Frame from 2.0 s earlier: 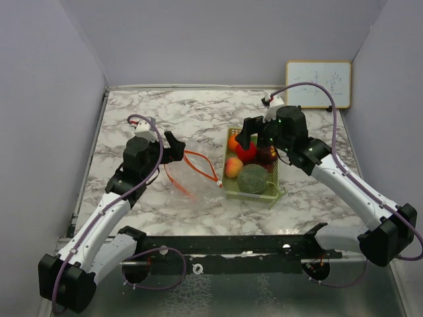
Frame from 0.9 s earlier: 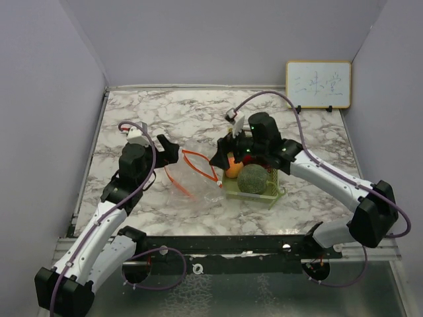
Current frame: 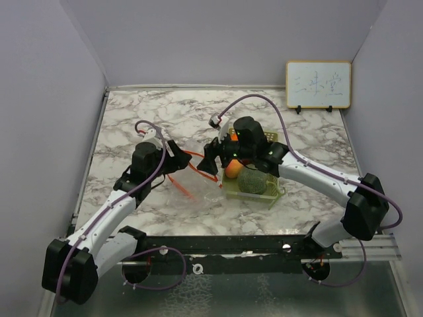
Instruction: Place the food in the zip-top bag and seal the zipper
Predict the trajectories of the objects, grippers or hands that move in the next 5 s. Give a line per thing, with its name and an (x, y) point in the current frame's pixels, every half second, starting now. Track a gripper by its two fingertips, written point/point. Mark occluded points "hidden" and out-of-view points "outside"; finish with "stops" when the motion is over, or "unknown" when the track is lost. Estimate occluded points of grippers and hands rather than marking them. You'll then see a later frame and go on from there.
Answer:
clear zip-top bag with orange zipper: (193, 178) (194, 179) (196, 181) (196, 181) (196, 181) (196, 184) (194, 190) (193, 191) (194, 179) (196, 170) (202, 160)
robot's left gripper: (177, 158)/(191, 155) (188, 157)/(191, 157) (186, 151)/(187, 151) (186, 160)/(194, 158) (194, 170)/(208, 166) (192, 175)/(209, 170) (199, 176)/(217, 172) (204, 184)/(204, 184) (206, 164)/(206, 164) (207, 161)/(208, 161) (195, 161)/(196, 161)
robot's right gripper: (197, 167)/(208, 154) (203, 163)/(216, 150) (203, 162)/(217, 149) (210, 168)/(223, 157) (215, 175)/(226, 161) (225, 176)/(236, 161) (228, 181)/(239, 166) (229, 180)/(240, 165) (220, 178)/(230, 165) (210, 169)/(220, 161) (240, 144)/(241, 143)

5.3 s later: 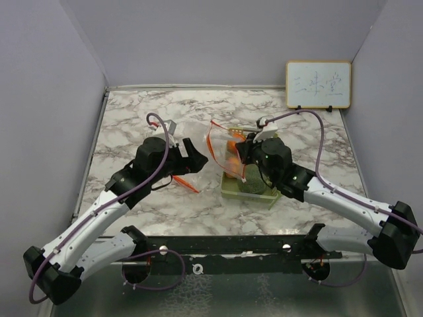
clear zip-top bag with orange zipper: (206, 153) (205, 155) (205, 155) (205, 155) (199, 152) (197, 157) (199, 162) (200, 165) stops
dark purple fruit: hidden hidden hidden hidden (266, 155) (266, 155) (266, 155) (266, 155) (266, 155) (266, 154) (259, 149)
robot's left gripper: (188, 160)/(207, 158) (200, 153)/(217, 150) (207, 161)/(222, 157) (207, 160)/(209, 160) (193, 137)/(194, 137) (192, 164)/(192, 164) (194, 162)/(194, 162) (194, 162)/(195, 162) (195, 162)/(196, 162) (196, 163)/(196, 163) (198, 163)/(199, 164)
robot's right gripper: (237, 143)/(238, 143) (231, 144)/(233, 144) (226, 142)/(227, 142) (230, 139)/(231, 139) (231, 146)/(232, 146) (212, 157)/(230, 152) (221, 149)/(245, 141) (250, 141)/(274, 142) (256, 148)/(279, 150) (262, 151)/(274, 152) (255, 139)/(269, 137)

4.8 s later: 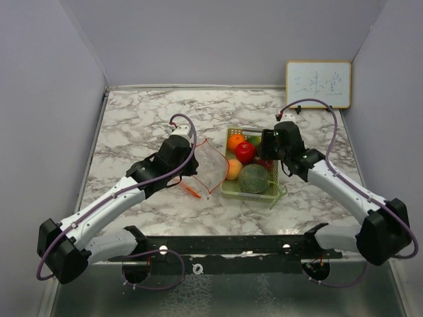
dark purple fruit: (266, 151) (247, 154) (226, 163) (216, 173) (210, 171) (209, 171) (210, 173) (213, 174) (210, 171) (203, 177) (195, 183)
red apple: (246, 151) (246, 151) (246, 151) (246, 151) (246, 152) (246, 153) (239, 158) (224, 166) (217, 164) (214, 167) (211, 171)
robot's left gripper: (197, 163)/(197, 163) (201, 163)/(201, 163) (205, 159)/(206, 159) (205, 160)/(205, 160) (197, 157)/(198, 157) (196, 159)/(196, 159) (197, 160)/(197, 160) (204, 161)/(204, 161) (209, 161)/(209, 161) (217, 171)/(217, 171) (211, 167)/(211, 167)
robot's right gripper: (261, 148)/(275, 148) (230, 151)/(239, 143) (217, 157)/(230, 147) (225, 147)/(245, 137) (235, 148)/(258, 145) (237, 154)/(257, 152) (238, 140)/(257, 135) (218, 175)/(224, 158) (211, 161)/(223, 149) (205, 157)/(220, 145) (215, 153)/(233, 139)

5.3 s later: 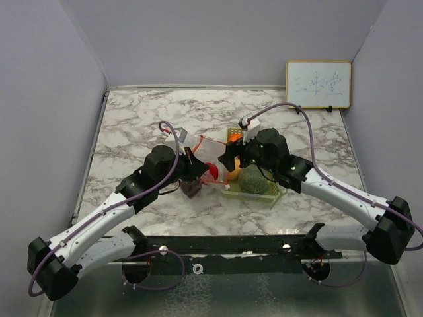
dark purple fruit: (191, 187) (193, 173) (195, 159) hidden hidden hidden (204, 183) (204, 182) (203, 182) (197, 181) (181, 185)
red apple: (209, 172) (207, 166) (205, 160) (206, 166) (207, 173) (209, 178) (211, 180) (211, 180) (211, 182) (206, 183) (193, 185)
robot's left gripper: (208, 166)/(209, 166) (197, 165)/(197, 165) (192, 161)/(192, 161) (196, 172)/(196, 172) (200, 169)/(200, 169) (205, 169)/(205, 169) (205, 176)/(205, 176) (199, 168)/(209, 169) (197, 166)/(202, 166) (193, 170)/(193, 170) (189, 164)/(190, 164)
robot's right gripper: (219, 157)/(236, 147) (230, 134)/(232, 133) (200, 143)/(201, 142) (216, 141)/(218, 140) (217, 155)/(236, 145) (209, 157)/(225, 145) (227, 137)/(234, 135) (226, 143)/(227, 143) (225, 145)/(226, 145) (225, 146)/(229, 144) (218, 154)/(238, 140)

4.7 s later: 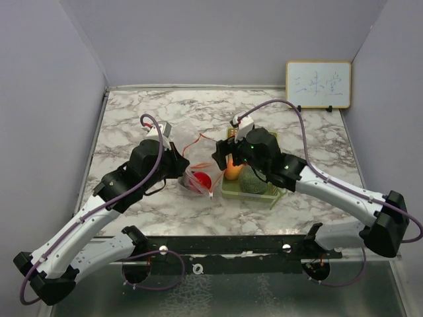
dark purple fruit: (189, 180) (181, 185) (181, 185) (184, 186) (187, 186) (188, 186) (188, 186) (188, 187) (187, 187) (184, 188) (183, 187)
red apple: (200, 182) (193, 186) (193, 186) (196, 187) (199, 187) (200, 188) (200, 188) (199, 189) (198, 190) (195, 190) (198, 188)
green melon with stem: (252, 179) (252, 179) (252, 179) (252, 179) (252, 179) (253, 179) (255, 178) (247, 170) (226, 163) (214, 176) (212, 169)
robot's left gripper: (188, 161)/(188, 161) (191, 163)/(191, 163) (191, 166)/(191, 166) (189, 168)/(190, 168) (188, 168)/(189, 168) (188, 168)/(188, 168) (188, 168)/(189, 168) (189, 170)/(189, 170) (189, 169)/(190, 169) (191, 170)/(191, 170) (200, 166)/(200, 166)
robot's right gripper: (213, 154)/(234, 142) (234, 164)/(257, 156) (265, 190)/(287, 190) (272, 189)/(286, 190) (275, 182)/(283, 183) (272, 183)/(280, 184) (276, 182)/(277, 182) (265, 167)/(267, 167) (238, 154)/(238, 153) (226, 162)/(226, 161) (224, 158)/(225, 157)

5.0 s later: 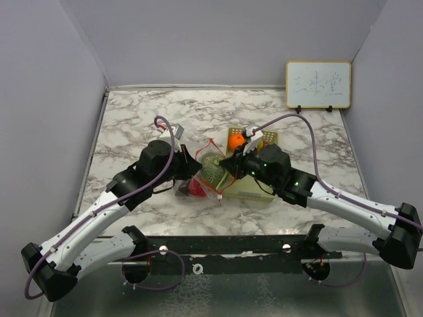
clear zip-top bag with orange zipper: (200, 169) (199, 169) (200, 176) (199, 178) (197, 176) (195, 173) (196, 171) (194, 172) (195, 169) (199, 162) (202, 157)
dark purple fruit: (183, 187) (181, 185) (186, 204) (184, 210) (180, 207) (176, 204) (180, 198) (175, 199) (178, 195) (191, 182) (200, 172)
red apple: (198, 188) (199, 184) (203, 197) (202, 201) (200, 198) (196, 195) (200, 192) (196, 193) (197, 190) (205, 182) (211, 176)
green melon with stem: (212, 169) (211, 163) (212, 167) (212, 170) (210, 167) (208, 163) (210, 163) (208, 163) (205, 162) (201, 157) (198, 153)
robot's left gripper: (201, 165)/(202, 165) (205, 162)/(206, 162) (208, 168)/(208, 168) (207, 171)/(207, 171) (200, 162)/(201, 162) (200, 162)/(201, 162) (200, 162)/(200, 162) (199, 161)/(200, 162) (196, 162)/(197, 162) (178, 144)/(179, 143) (183, 145)/(184, 145)
robot's right gripper: (221, 160)/(223, 159) (216, 155)/(217, 154) (205, 157)/(211, 154) (218, 155)/(233, 149) (234, 164)/(246, 161) (226, 164)/(236, 161) (225, 159)/(235, 156) (222, 157)/(230, 156) (223, 157)/(224, 157) (215, 144)/(216, 144) (209, 142)/(209, 141)

